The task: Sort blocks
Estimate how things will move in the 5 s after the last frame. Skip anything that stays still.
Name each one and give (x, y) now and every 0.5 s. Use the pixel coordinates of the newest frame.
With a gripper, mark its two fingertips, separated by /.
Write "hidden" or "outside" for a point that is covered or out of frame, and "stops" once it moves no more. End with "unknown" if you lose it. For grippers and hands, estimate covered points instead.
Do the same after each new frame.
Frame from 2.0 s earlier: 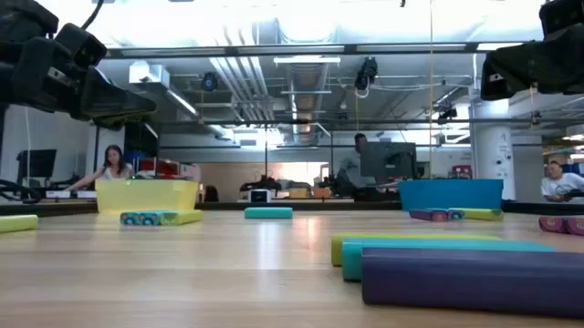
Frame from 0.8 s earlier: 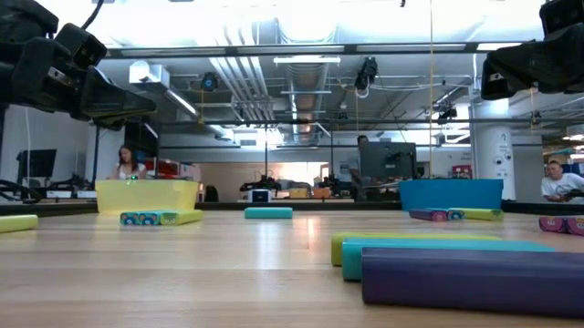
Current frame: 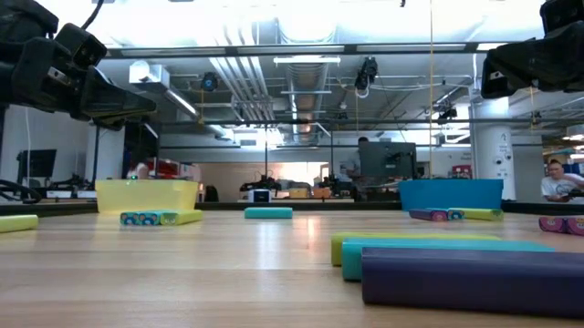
left gripper: (155, 105)/(155, 109) (155, 105)/(155, 109) (155, 105)/(155, 109) (155, 105)/(155, 109) (162, 75)/(163, 80) (155, 38)/(156, 43) (157, 43)/(157, 47) (166, 101)/(167, 103) (161, 145)/(166, 142) (142, 173)/(150, 171) (137, 187)/(147, 186)
right gripper: (487, 55)/(492, 51) (487, 55)/(492, 51) (487, 55)/(492, 51) (487, 55)/(492, 51) (482, 45)/(487, 39) (470, 20)/(476, 11) outside outside outside outside outside

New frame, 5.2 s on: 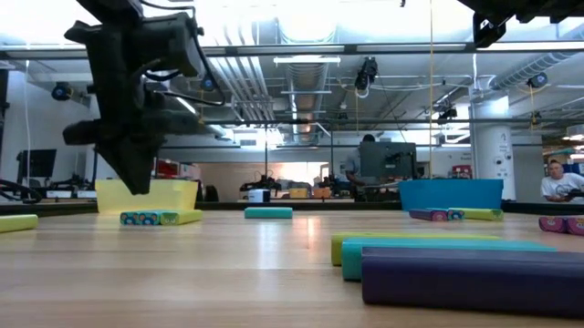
teal block with patterned end: (141, 218) (137, 217) (133, 217) (129, 217) (129, 217) (129, 217) (129, 217) (128, 217) (125, 215) (128, 199) (151, 157)
left gripper: (135, 193)/(145, 192) (133, 195)/(145, 195) (131, 197)/(145, 198) (129, 200)/(145, 201) (122, 194)/(142, 196) (113, 201)/(143, 205) (116, 212)/(142, 214) (118, 220)/(141, 221) (119, 219)/(137, 220) (117, 202)/(137, 206) (141, 159)/(160, 161)

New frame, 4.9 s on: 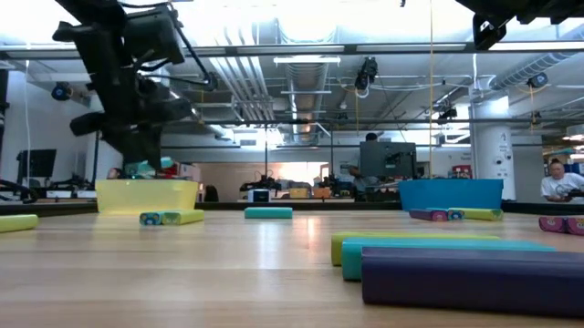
teal block with patterned end: (149, 166) (153, 146) (148, 166) (146, 178) hidden hidden hidden hidden hidden hidden hidden
left gripper: (139, 167)/(158, 170) (141, 149)/(160, 151) (135, 167)/(153, 169) (134, 179)/(153, 180) (128, 178)/(154, 178) (175, 149)/(187, 152) (188, 136)/(200, 138) (186, 129)/(198, 131) (181, 124)/(194, 126) (181, 118)/(194, 123) (181, 114)/(195, 118)
right gripper: outside outside outside outside outside outside outside outside (438, 74)/(444, 76) (495, 125)/(506, 127) (472, 166)/(488, 165)

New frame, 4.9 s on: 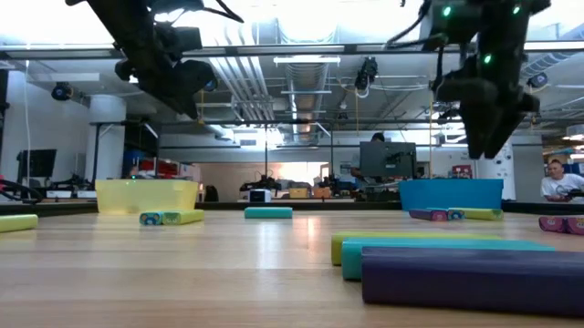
yellow block with patterned end: (475, 214) (475, 214) (475, 214) (475, 214) (474, 208) (457, 176) (396, 135) (389, 123) (403, 129) (431, 147) (461, 167)
left gripper: (181, 114)/(195, 118) (181, 114)/(195, 118) (181, 114)/(195, 118) (181, 114)/(195, 118) (181, 114)/(195, 118) (190, 112)/(204, 117) (226, 108)/(237, 110) (217, 113)/(227, 114) (210, 116)/(220, 115) (205, 116)/(215, 112) (204, 112)/(214, 108)
right gripper: (474, 159)/(489, 159) (468, 196)/(483, 193) (473, 219)/(486, 216) (473, 219)/(483, 217) (473, 214)/(482, 211) (457, 181)/(466, 178) (394, 138)/(403, 137) (384, 123)/(395, 128) (396, 129)/(408, 134) (422, 151)/(436, 150) (452, 167)/(466, 166)

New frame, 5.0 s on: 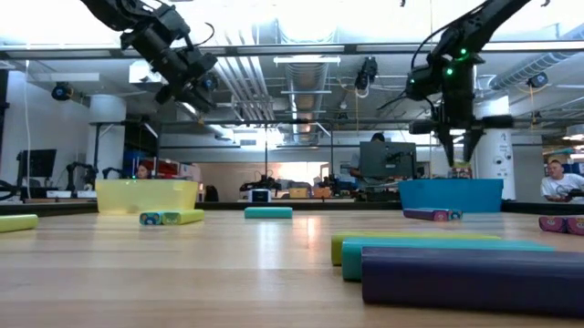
yellow block with patterned end: (461, 167) (444, 180) hidden hidden hidden hidden hidden hidden hidden hidden hidden
left gripper: (204, 112)/(214, 108) (207, 105)/(217, 100) (207, 105)/(217, 100) (211, 116)/(220, 111) (200, 143)/(210, 139) (198, 142)/(209, 137) (202, 136)/(213, 130) (204, 134)/(216, 128) (204, 133)/(215, 130) (212, 129)/(218, 125) (232, 92)/(237, 81)
right gripper: (452, 167)/(466, 166) (435, 181)/(448, 180) (427, 173)/(445, 171) (384, 128)/(393, 128) (389, 113)/(395, 117) (387, 102)/(392, 106) (390, 110)/(395, 113) (396, 118)/(402, 121) (414, 133)/(419, 136) (396, 103)/(401, 107) (414, 96)/(419, 98)

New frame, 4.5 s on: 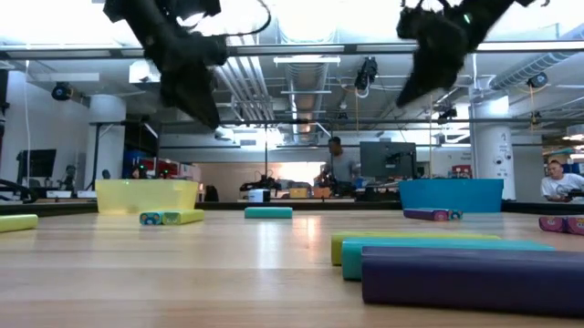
yellow-green block: (416, 250) (416, 250) (416, 250) (416, 250) (416, 250) (416, 250) (411, 249) (388, 245) (381, 244) (375, 241) (372, 241)
left gripper: (212, 129)/(218, 125) (232, 92)/(237, 81) (253, 55)/(255, 37) (233, 70)/(239, 49) (215, 73)/(219, 52) (208, 69)/(210, 48) stops
right gripper: (396, 103)/(401, 107) (414, 96)/(419, 98) (432, 88)/(438, 90) (500, 93)/(510, 96) (508, 130)/(520, 135) (462, 175)/(483, 177) (426, 225)/(456, 225) (411, 250)/(432, 258) (404, 250)/(429, 257) (401, 250)/(423, 256) (400, 250)/(418, 255)

